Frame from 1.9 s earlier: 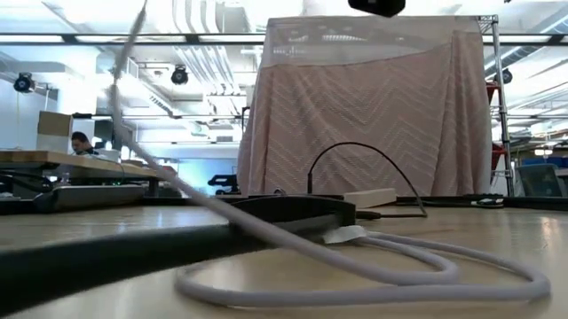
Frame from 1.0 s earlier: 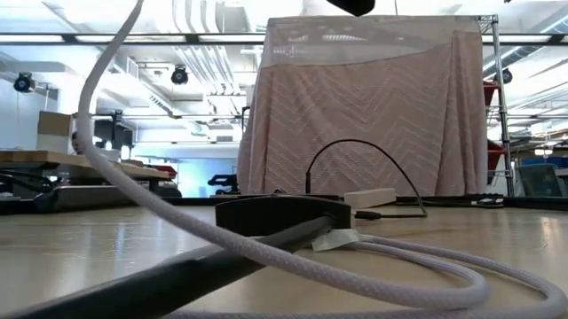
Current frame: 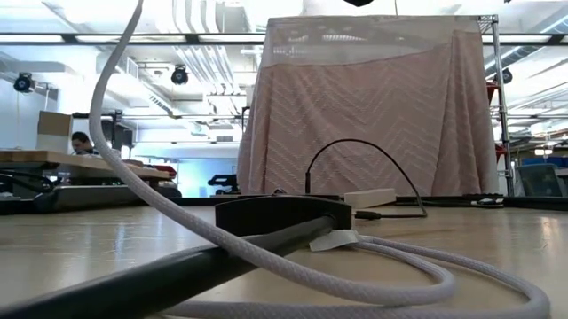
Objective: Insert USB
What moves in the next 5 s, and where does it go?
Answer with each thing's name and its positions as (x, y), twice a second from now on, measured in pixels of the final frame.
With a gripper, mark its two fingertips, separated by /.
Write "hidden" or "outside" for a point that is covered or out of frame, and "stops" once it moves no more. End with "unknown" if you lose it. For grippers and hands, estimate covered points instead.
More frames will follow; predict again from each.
red USB charger: hidden hidden (262, 105) (271, 132) (271, 147) (251, 153) (254, 156) (254, 155) (253, 155) (251, 157) (245, 158)
black power strip: (283, 216) (284, 216) (284, 216) (284, 216) (284, 216) (284, 216) (284, 216) (291, 217) (296, 218) (292, 218) (284, 218)
white braided cable: (280, 257) (261, 265) (245, 258) (245, 251) (247, 247) (232, 239) (235, 239) (235, 239) (233, 239) (222, 239) (212, 240)
robot's left gripper: outside outside (266, 91)/(266, 78) (285, 142)/(273, 141) (283, 164)/(257, 171) (272, 168)/(243, 176) (276, 171)/(247, 179) (266, 185)/(235, 194) (276, 174)/(243, 186) (275, 177)/(242, 190) (273, 186)/(240, 198)
robot's right gripper: outside outside (393, 11)/(388, 36) (412, 125)/(406, 125) (398, 134)/(397, 127) (389, 135)/(394, 130) (394, 149)/(401, 145) (393, 147)/(399, 144) (397, 155)/(402, 152) (388, 232)/(386, 223) (347, 220)/(347, 214)

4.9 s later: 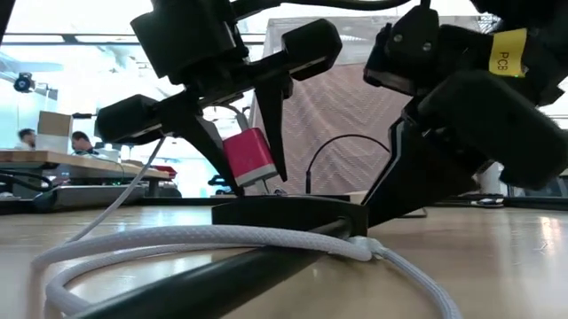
red USB charger: (249, 158) (226, 158) (205, 159) (196, 159) (194, 159) (199, 159) (203, 159) (208, 159) (212, 159) (194, 157) (186, 161)
black power strip: (289, 218) (263, 218) (248, 218) (233, 218) (230, 218) (235, 218) (240, 219) (244, 219) (250, 220) (232, 222) (221, 217)
white braided cable: (217, 239) (192, 241) (173, 241) (160, 241) (158, 241) (162, 242) (166, 244) (169, 245) (177, 247) (173, 252) (173, 241)
black USB cable: (371, 173) (344, 174) (328, 175) (324, 175) (324, 175) (324, 175) (324, 175) (324, 175) (323, 175) (304, 174) (282, 175)
robot's left gripper: (277, 184)/(242, 197) (250, 194)/(215, 204) (246, 195)/(191, 209) (235, 184)/(182, 197) (227, 165)/(172, 177) (224, 156)/(173, 168) (217, 156)/(185, 164) (224, 161)/(192, 170) (230, 165)/(198, 174) (219, 171)/(186, 178) (195, 175)/(164, 180)
robot's right gripper: (354, 220)/(354, 214) (321, 208)/(322, 203) (308, 204)/(309, 199) (307, 203)/(308, 198) (309, 210)/(310, 206) (309, 211)/(311, 206) (308, 210)/(310, 207) (309, 211)/(310, 208) (310, 212)/(311, 208) (291, 205)/(292, 202) (256, 186)/(258, 186)

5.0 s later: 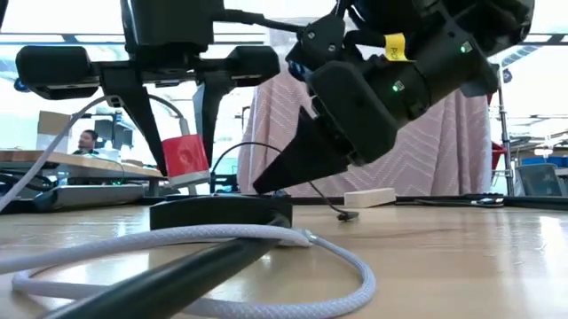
red USB charger: (186, 161) (184, 162) (174, 166) (184, 167) (193, 169) (195, 169) (195, 169) (200, 170) (202, 170) (235, 174) (279, 177)
black power strip: (221, 217) (217, 217) (203, 216) (214, 217) (224, 217) (225, 217) (226, 217) (230, 217) (229, 217) (248, 211) (292, 206)
white braided cable: (173, 241) (171, 239) (153, 236) (166, 237) (179, 237) (177, 231) (179, 237) (185, 240) (183, 239) (210, 228) (259, 217)
black USB cable: (282, 175) (278, 175) (270, 176) (271, 176) (273, 176) (273, 175) (273, 175) (272, 175) (272, 175) (316, 176) (367, 178)
robot's left gripper: (195, 175)/(164, 180) (191, 176)/(160, 181) (189, 177)/(159, 181) (191, 202)/(161, 206) (197, 213)/(163, 218) (212, 154)/(163, 156) (209, 158)/(182, 160) (232, 159)/(202, 162) (267, 42)/(232, 29) outside (170, 46)/(157, 24)
robot's right gripper: (256, 186)/(258, 186) (256, 178)/(257, 178) (204, 211)/(204, 211) (199, 224)/(199, 224) (199, 225)/(199, 225) (199, 226)/(199, 226) (199, 226)/(199, 226) (200, 228)/(200, 228) (201, 230)/(201, 230) (231, 233)/(231, 233) (280, 210)/(280, 210)

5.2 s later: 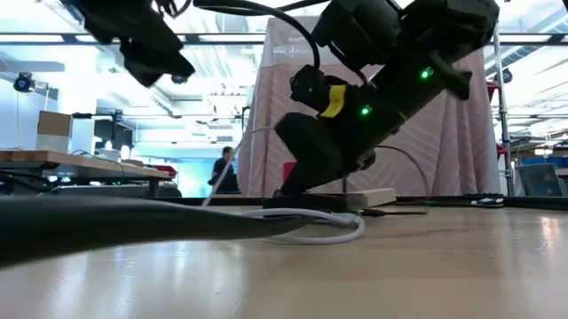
red USB charger: (296, 178) (301, 178) (301, 178) (300, 178) (299, 178) (298, 178) (296, 176) (298, 174) (299, 174) (302, 173) (309, 170)
black power strip: (311, 205) (320, 205) (320, 205) (320, 205) (319, 205) (319, 205) (313, 206) (313, 208) (316, 210) (325, 213) (346, 219)
white braided cable: (280, 214) (284, 214) (284, 214) (283, 214) (282, 214) (281, 214) (278, 215) (276, 220) (275, 224) (269, 231) (254, 250)
black USB cable: (388, 179) (402, 178) (402, 178) (402, 178) (402, 178) (401, 178) (398, 177) (395, 177) (394, 176) (387, 176) (371, 174)
robot's left gripper: (189, 68)/(178, 46) (223, 33)/(221, 18) (228, 24)/(226, 13) (237, 22)/(237, 12) (245, 48)/(247, 39) (245, 48)/(247, 40) (245, 49)/(246, 40) (243, 60)/(244, 52) stops
robot's right gripper: (288, 199)/(288, 199) (292, 202)/(292, 202) (292, 202)/(292, 202) (291, 202)/(291, 202) (289, 201)/(289, 201) (288, 199)/(288, 199) (270, 180)/(270, 180) (236, 153)/(236, 153) (247, 167)/(247, 167) (244, 163)/(244, 163) (289, 125)/(289, 125)

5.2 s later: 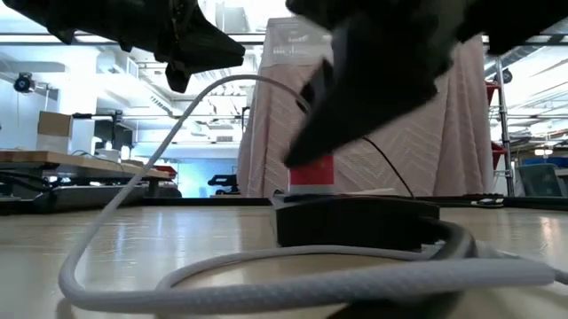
red USB charger: (311, 169) (288, 177) stops
black power strip: (355, 222) (319, 208) (290, 205) (300, 210) (305, 211) stops
white braided cable: (248, 257) (274, 224) (269, 214) (265, 221) (264, 224) stops
black USB cable: (364, 173) (395, 177) (390, 179) (384, 177) stops
robot's right gripper: (290, 165)/(290, 165) (274, 193)/(274, 193) (266, 161)/(266, 161) (261, 126)/(261, 126) (288, 84)/(288, 84) (431, 166)/(431, 166) (540, 154)/(539, 154) outside outside outside outside

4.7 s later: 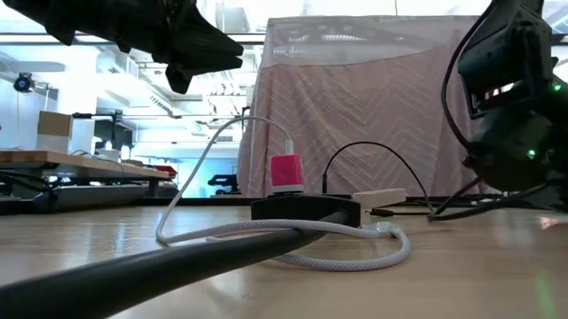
white power adapter: hidden hidden (445, 17) hidden hidden hidden hidden hidden hidden hidden (183, 4)
robot's left gripper: (241, 63)/(242, 53) (241, 62)/(242, 51) outside outside outside outside outside outside outside outside outside
robot's right gripper: outside outside (489, 79)/(476, 89) outside outside outside outside outside outside outside outside

